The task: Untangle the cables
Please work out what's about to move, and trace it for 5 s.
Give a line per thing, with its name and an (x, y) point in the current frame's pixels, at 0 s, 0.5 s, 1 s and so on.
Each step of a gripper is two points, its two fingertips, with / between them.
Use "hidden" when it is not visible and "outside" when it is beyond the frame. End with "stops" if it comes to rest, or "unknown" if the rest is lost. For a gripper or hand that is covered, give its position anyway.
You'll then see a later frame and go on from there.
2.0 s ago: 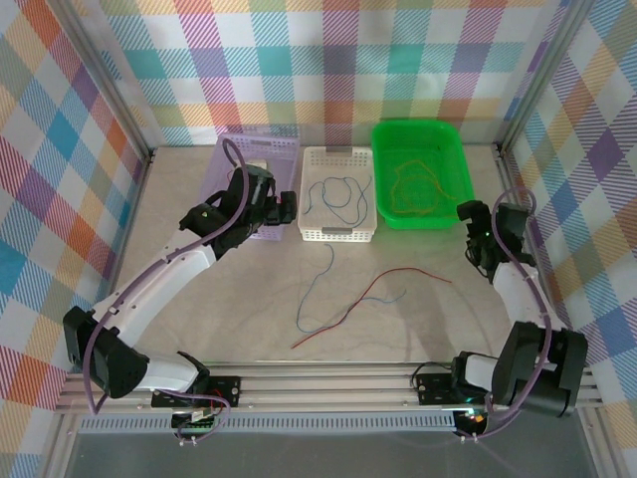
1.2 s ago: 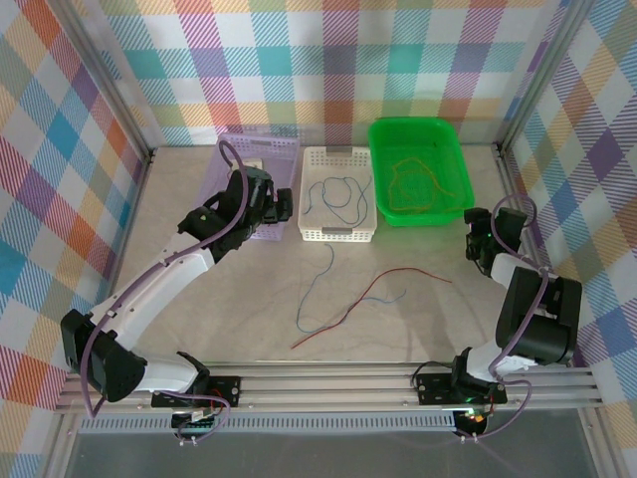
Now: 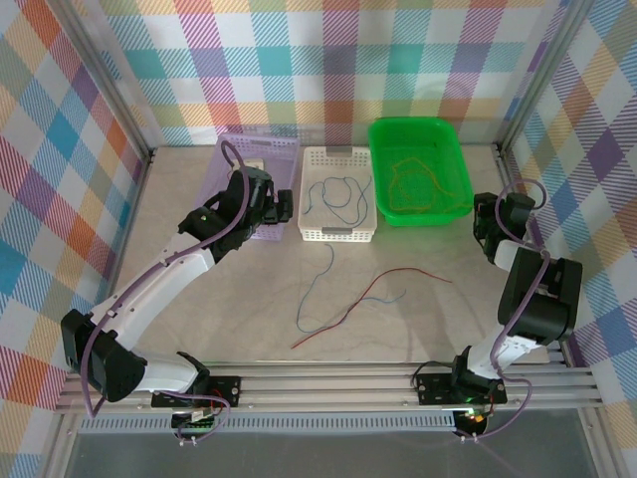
robot's right gripper: (479, 198)/(479, 209) (480, 203)/(480, 213) (483, 198)/(483, 207) (480, 197)/(479, 204) (479, 197)/(479, 198) (481, 192)/(481, 192) (458, 170)/(458, 170) (415, 163)/(415, 163) (408, 174)/(410, 176) (410, 175)/(419, 180) (404, 163)/(421, 166)

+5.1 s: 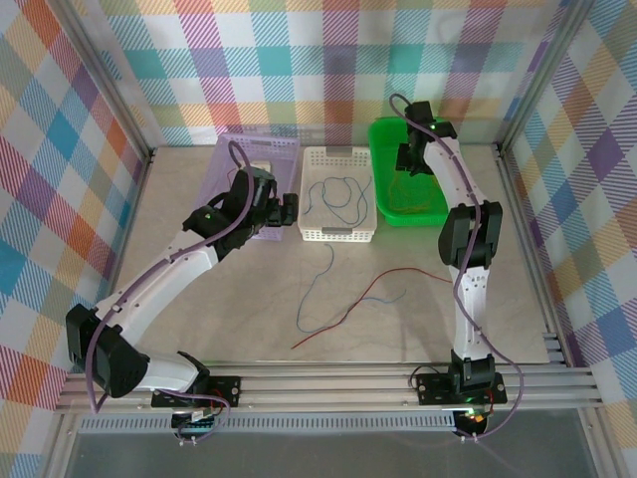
blue cable: (336, 297) (336, 297) (336, 297) (336, 297) (336, 297) (336, 297) (336, 284) (336, 263) (337, 236) (338, 205) (333, 187)
red cable: (368, 298) (368, 298) (368, 298) (368, 298) (368, 298) (368, 298) (368, 291) (367, 279) (365, 284) (363, 300) (339, 280)
robot's left gripper: (249, 200)/(288, 201) (251, 201)/(290, 203) (264, 204)/(303, 209) (284, 262)/(319, 274) (295, 288)/(325, 300) (304, 286)/(322, 294) (316, 280)/(316, 280) (320, 246)/(320, 246) (325, 177)/(325, 177) (332, 149)/(332, 149) (339, 136)/(339, 136)
robot's right gripper: (407, 165)/(424, 168) (402, 159)/(425, 161) (388, 231)/(412, 234) (394, 247)/(428, 249) (409, 268)/(444, 268) (415, 281)/(450, 279) (413, 286)/(446, 283) (413, 287)/(446, 284) (413, 286)/(447, 283) (412, 287)/(445, 283) (387, 282)/(415, 284)

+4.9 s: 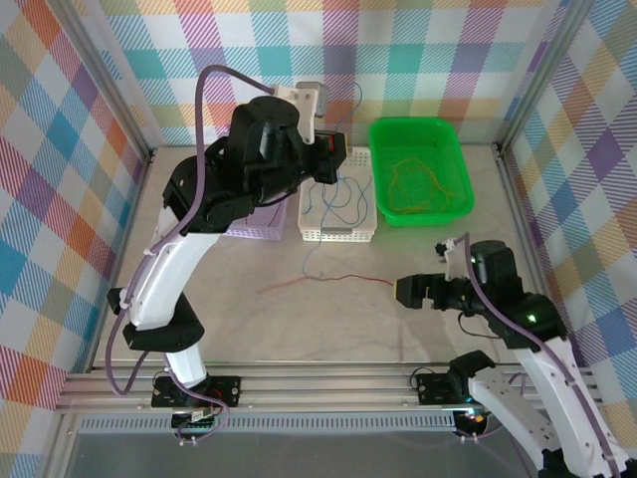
blue cable: (330, 189) (344, 180) (354, 172) (350, 165) (351, 159) (351, 153) (347, 167) (342, 185) (339, 192) stops
red cable: (336, 281) (347, 278) (354, 281) (343, 307) (343, 307) (343, 307) (343, 307) (343, 307) (343, 307) (343, 307) (350, 299)
robot's left gripper: (341, 138)/(341, 138) (356, 127)/(356, 127) (364, 124)/(364, 124) (352, 111)/(352, 111) (341, 87)/(341, 87) (352, 96)/(352, 96) (349, 116)/(349, 116) (333, 157)/(355, 155) (309, 152)/(346, 149) (265, 203)/(304, 200) (213, 233)/(254, 230)
robot's right gripper: (395, 285)/(425, 283) (365, 265)/(390, 273) (342, 265)/(368, 262) (340, 278)/(368, 273) (362, 259)/(392, 251) (370, 277)/(400, 268) (370, 276)/(400, 268) (363, 281)/(394, 275) (363, 287)/(394, 283) (367, 288)/(387, 286) (372, 283)/(377, 283)

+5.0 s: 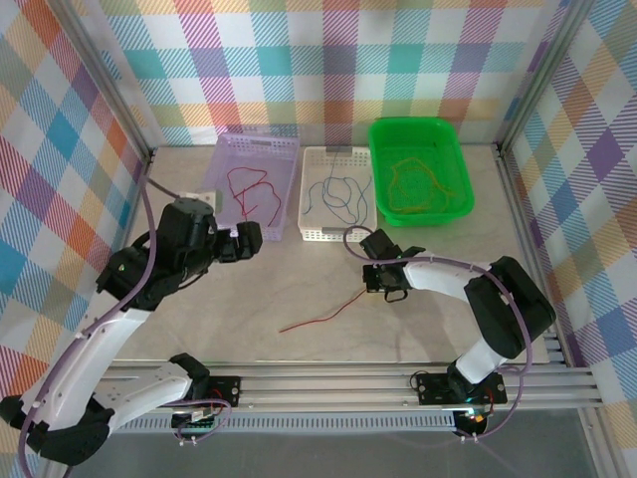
red cable: (350, 299) (350, 298) (350, 297) (342, 285) (321, 256) (299, 227) (269, 199) (235, 178) (241, 182) (248, 186) (250, 186)
robot's left gripper: (212, 233)/(254, 230) (244, 289)/(279, 287) (296, 311)/(330, 322) (330, 310)/(350, 320) (342, 311)/(342, 311) (334, 266)/(334, 266) (231, 180)/(231, 180) (234, 155)/(234, 155) (241, 152)/(241, 152) (249, 169)/(251, 169) (230, 178)/(260, 168)
robot's right gripper: (372, 283)/(377, 283) (353, 283)/(353, 283) (359, 271)/(374, 271) (385, 264)/(406, 264) (396, 264)/(419, 263) (401, 264)/(425, 263) (391, 263)/(415, 263) (383, 263)/(406, 262) (377, 261)/(399, 261) (378, 263)/(409, 260) (399, 258)/(437, 257)

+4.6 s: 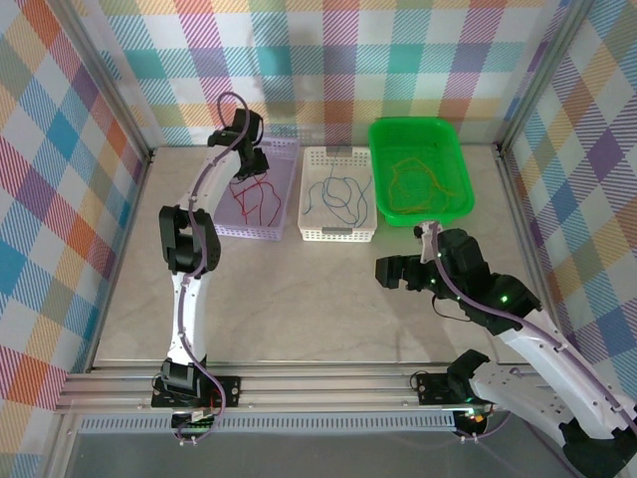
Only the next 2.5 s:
robot's left gripper: (247, 172)/(255, 170) (225, 175)/(257, 164) (190, 218)/(226, 207) (182, 246)/(217, 237) (192, 238)/(226, 231) (196, 240)/(230, 235)
robot's right gripper: (379, 263)/(413, 260) (405, 256)/(443, 255) (447, 238)/(485, 249) (430, 233)/(464, 237) (429, 230)/(462, 234) (424, 227)/(457, 228)

